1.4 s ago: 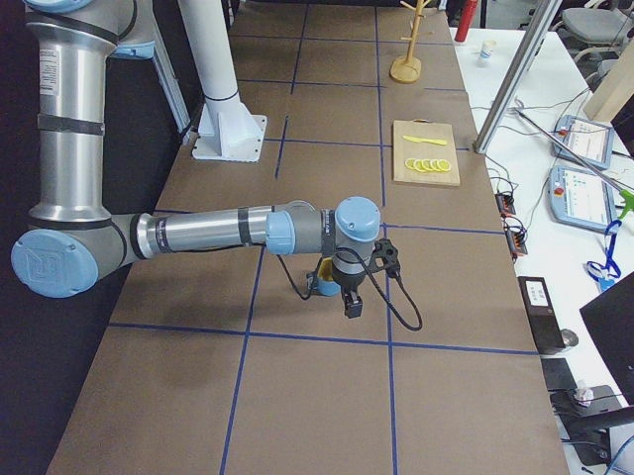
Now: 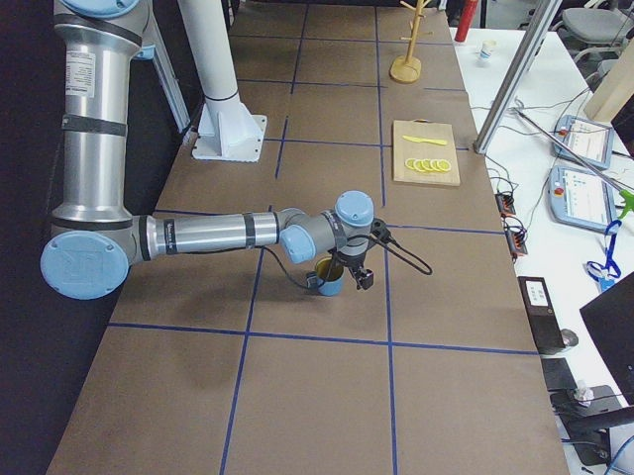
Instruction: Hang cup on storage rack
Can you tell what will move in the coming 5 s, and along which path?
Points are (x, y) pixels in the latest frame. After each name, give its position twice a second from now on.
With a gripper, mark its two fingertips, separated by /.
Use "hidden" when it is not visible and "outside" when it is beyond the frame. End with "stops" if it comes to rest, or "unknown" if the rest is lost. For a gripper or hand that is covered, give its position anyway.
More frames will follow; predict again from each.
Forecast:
blue cup with yellow interior: (328, 276) (328, 276) (328, 276) (330, 269) (339, 232) (348, 195) (351, 166) (344, 148) (338, 133) stops
robot's right gripper: (339, 265)/(359, 287) (329, 272)/(349, 293) (329, 279)/(346, 296) (340, 283)/(341, 285) (349, 260)/(350, 261) (351, 212)/(350, 213) (345, 165)/(345, 166) (339, 141)/(339, 141) (334, 138)/(333, 139) (338, 132)/(332, 141) (352, 120)/(345, 135)

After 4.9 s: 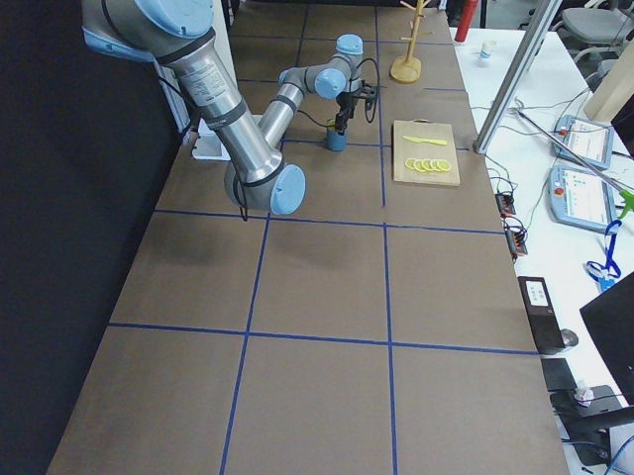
robot's left gripper: outside outside/(344, 1) outside/(346, 3) outside/(355, 1) outside (374, 24)/(360, 30) (367, 58)/(350, 62) (356, 95)/(337, 99) (340, 115)/(321, 121) (336, 125)/(317, 131) (337, 130)/(321, 136)
robot's right gripper: (350, 120)/(342, 135) (370, 141)/(368, 159) (379, 200)/(385, 223) (358, 261)/(368, 290) (328, 297)/(334, 331) stops

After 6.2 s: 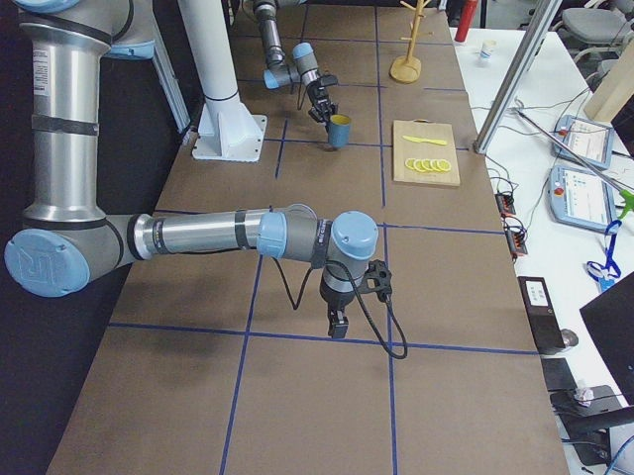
blue cup with yellow interior: (338, 131) (362, 102) (387, 74) (409, 44) (423, 19) (426, 12) (427, 11) (426, 11) (425, 13) (423, 16) (421, 19)
robot's left gripper: (333, 132)/(330, 133) (340, 121)/(338, 120) (370, 87)/(371, 83) (399, 47)/(402, 41) (414, 19)/(417, 13) (420, 9)/(422, 4) (421, 9)/(422, 4) (419, 11)/(421, 6) (417, 15)/(419, 9) (414, 17)/(416, 12) (413, 19)/(415, 14)

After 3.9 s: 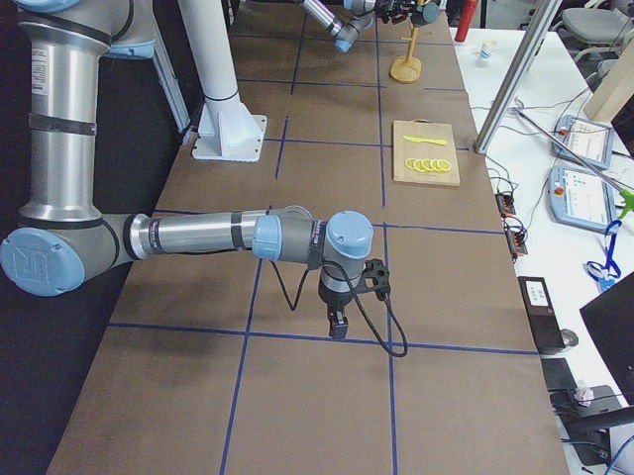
robot's left gripper: (417, 14)/(419, 9) (414, 17)/(416, 12) (413, 19)/(415, 14) (412, 23)/(416, 12) (405, 24)/(412, 2) (388, 8)/outside (368, 0)/outside (365, 20)/(365, 3) (374, 20)/(368, 17) (388, 5)/(380, 16) outside

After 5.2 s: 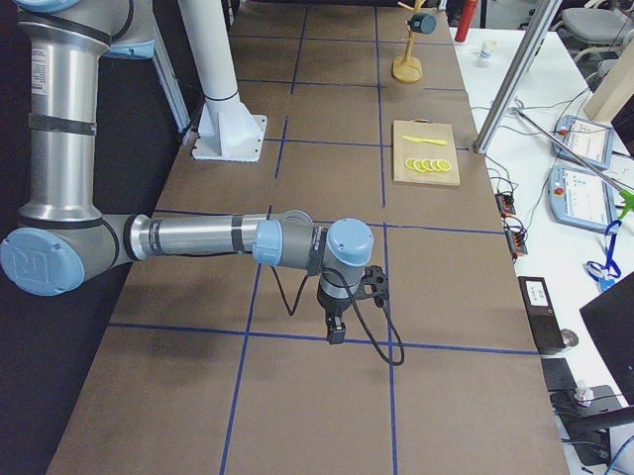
robot's left gripper: outside outside outside/(354, 7) outside/(351, 3) outside stops

